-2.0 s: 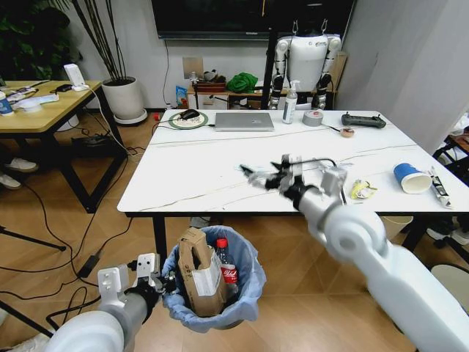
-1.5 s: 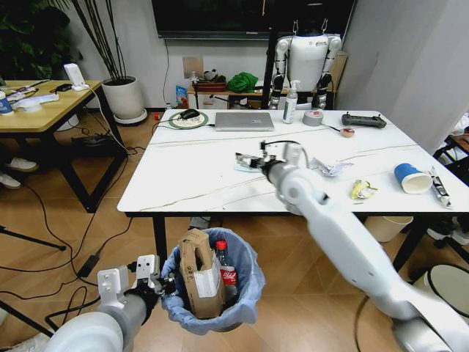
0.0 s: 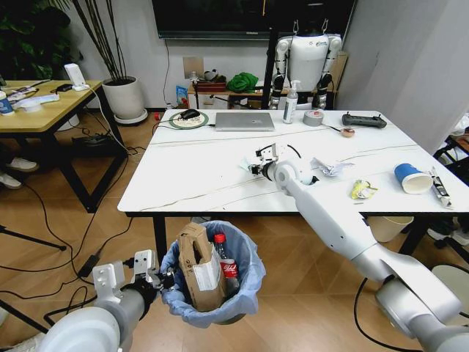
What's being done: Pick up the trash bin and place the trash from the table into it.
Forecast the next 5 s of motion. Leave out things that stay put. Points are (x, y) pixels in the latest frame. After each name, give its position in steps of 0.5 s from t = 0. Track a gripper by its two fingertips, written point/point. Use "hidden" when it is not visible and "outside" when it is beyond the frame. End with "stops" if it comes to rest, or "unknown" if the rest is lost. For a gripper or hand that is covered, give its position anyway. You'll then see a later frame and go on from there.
light blue face mask: (253, 165) (255, 156) (223, 163) (197, 211) (200, 239) (207, 241) (228, 284) (228, 284) (229, 284) (231, 287) (230, 290)
yellow wrapper: (363, 190) (365, 191) (363, 190) (363, 190) (363, 190) (363, 190) (363, 190) (362, 190) (344, 190) (307, 191) (302, 191)
crumpled white paper: (331, 167) (333, 168) (332, 167) (331, 167) (331, 167) (331, 167) (331, 167) (330, 167) (314, 168) (281, 169) (278, 168)
blue paper cup: (413, 179) (415, 180) (413, 179) (413, 179) (413, 179) (413, 179) (413, 179) (412, 179) (395, 179) (361, 179) (357, 179)
long black and white wrapper: (440, 188) (442, 188) (440, 188) (440, 188) (440, 188) (440, 188) (440, 188) (439, 188) (422, 188) (387, 188) (383, 188)
robot's right gripper: (256, 168)/(251, 168) (255, 155)/(255, 155) (225, 166)/(225, 166) (198, 222)/(198, 222) (205, 251)/(205, 251) (214, 241)/(208, 254) (227, 207)/(210, 236) (319, 159)/(288, 162) (341, 185)/(309, 183) (346, 187)/(314, 184) (322, 190)/(296, 184)

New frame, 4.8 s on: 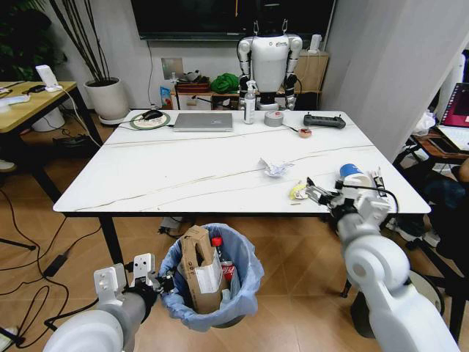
light blue face mask: (231, 289) (229, 290) (229, 289) (228, 286) (226, 283) stops
yellow wrapper: (300, 191) (305, 191) (305, 190) (310, 185) (272, 167) (212, 199) (204, 247) (207, 287) (208, 292) (209, 297) (208, 299)
robot's right gripper: (335, 185)/(307, 180) (319, 193)/(294, 186) (314, 191)/(298, 187) (311, 190)/(308, 189) (280, 169)/(280, 169) (221, 214)/(221, 214) (217, 257)/(217, 257) (221, 255)/(215, 272) (284, 178)/(260, 185) (305, 169)/(283, 161) (296, 177)/(276, 165)

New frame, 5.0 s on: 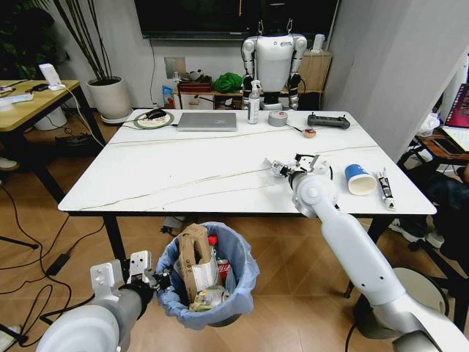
crumpled white paper: (280, 168) (280, 168) (279, 166) (266, 158) (230, 189) (208, 231) (207, 253) (207, 256) (206, 250) (207, 247) (208, 256)
robot's right gripper: (296, 177)/(276, 165) (292, 172)/(278, 165) (290, 168)/(287, 167) (282, 147)/(282, 147) (228, 183)/(228, 183) (225, 216)/(225, 216) (217, 242)/(217, 242) (229, 233)/(219, 248) (248, 198)/(222, 220) (237, 217)/(212, 244) (241, 232)/(218, 260)

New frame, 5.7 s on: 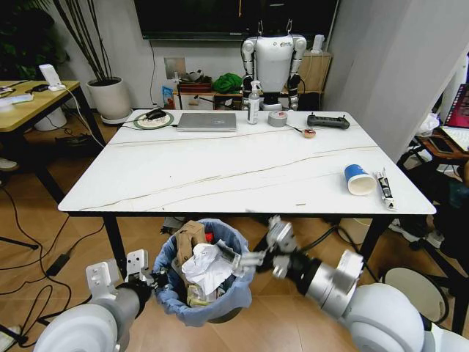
blue paper cup: (360, 180) (349, 180) (338, 180) (323, 180) (292, 180) (295, 180) (297, 180) (297, 180) (295, 177) (266, 174) (220, 207)
long black and white wrapper: (385, 188) (374, 188) (363, 188) (349, 188) (318, 188) (320, 188) stops
robot's right gripper: (246, 214)/(219, 240) (326, 191)/(293, 194) (339, 199)/(307, 197) (344, 197)/(312, 195) (348, 183)/(318, 182) (338, 185)/(311, 185) (327, 184)/(301, 184) (320, 179)/(305, 179) (307, 178)/(306, 178) (282, 169)/(281, 169) (233, 204)/(233, 204)

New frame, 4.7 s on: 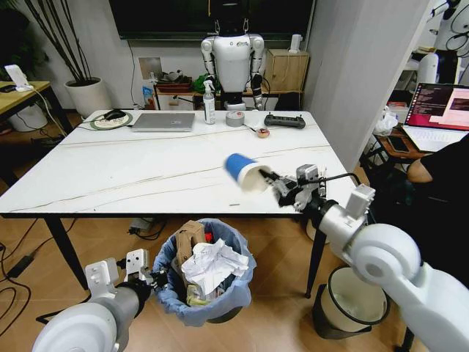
crumpled white paper: (213, 265) (215, 265) (217, 268) (220, 266) stops
blue paper cup: (248, 173) (210, 225) (211, 252) (212, 266) (207, 273) (203, 280) stops
robot's right gripper: (258, 175)/(258, 175) (226, 221)/(226, 221) (230, 238)/(230, 239) (228, 254)/(228, 254) (225, 247)/(223, 250) (233, 228)/(219, 252) (268, 193)/(240, 210) (309, 178)/(282, 178) (325, 181)/(299, 178) (332, 190)/(308, 187) (329, 191)/(315, 189)

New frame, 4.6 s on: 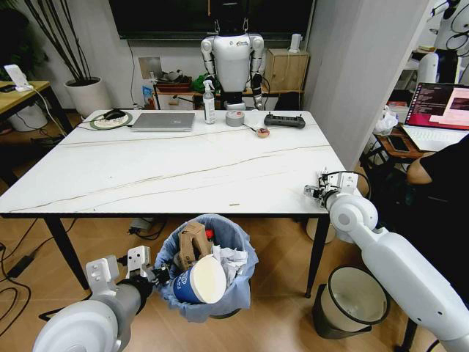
trash bin with blue liner: (207, 268) (207, 268) (205, 268) (205, 268) (206, 269) (206, 269) (206, 269) (204, 269) (201, 270) (199, 272) (197, 273)
blue paper cup: (200, 280) (200, 281) (199, 281) (199, 281) (200, 282) (200, 282) (200, 282) (199, 282) (196, 284) (194, 286) (192, 288)
long black and white wrapper: (322, 188) (322, 188) (320, 182) (262, 173) (231, 201) (220, 226) (223, 231) (224, 234) (223, 236) (220, 238) (218, 239)
robot's right gripper: (333, 190)/(309, 187) (328, 191)/(316, 189) (322, 189)/(322, 189) (256, 175)/(256, 175) (222, 221)/(222, 221) (225, 231)/(225, 231) (234, 225)/(220, 238) (252, 198)/(226, 216) (295, 166)/(264, 173) (336, 195)/(302, 193) (341, 214)/(306, 212)

